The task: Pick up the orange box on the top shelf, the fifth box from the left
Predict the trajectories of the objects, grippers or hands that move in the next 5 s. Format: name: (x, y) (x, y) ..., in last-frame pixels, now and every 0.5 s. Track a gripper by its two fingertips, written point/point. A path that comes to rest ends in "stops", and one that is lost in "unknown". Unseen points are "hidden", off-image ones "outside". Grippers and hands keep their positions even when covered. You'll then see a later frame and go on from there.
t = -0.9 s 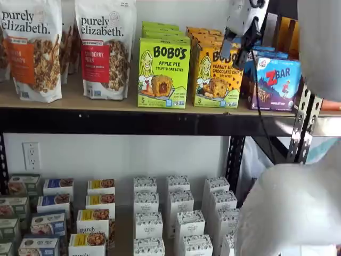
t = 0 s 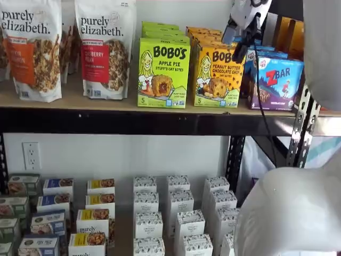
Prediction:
robot gripper: (236, 61)/(226, 43) (238, 54)/(230, 35) (241, 52)/(232, 35) (240, 52)/(230, 36) (239, 55)/(228, 41) (237, 61)/(226, 47) (236, 68)/(225, 52) (237, 72)/(226, 56) (236, 73)/(228, 58) (235, 72)/(230, 62) (234, 71)/(230, 64)

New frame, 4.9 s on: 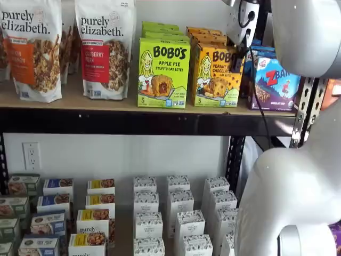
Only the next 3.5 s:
orange Bobo's peanut butter chocolate chip box: (217, 75) (217, 75) (218, 75) (220, 75) (222, 75) (225, 77) (235, 84) (246, 97)
robot gripper: (234, 71)/(230, 64) (234, 71)/(230, 64) (234, 71)/(230, 64) (237, 69)/(232, 62) (240, 69)/(235, 61) (244, 69)/(239, 62) (255, 77)/(249, 69) (268, 89)/(261, 81)

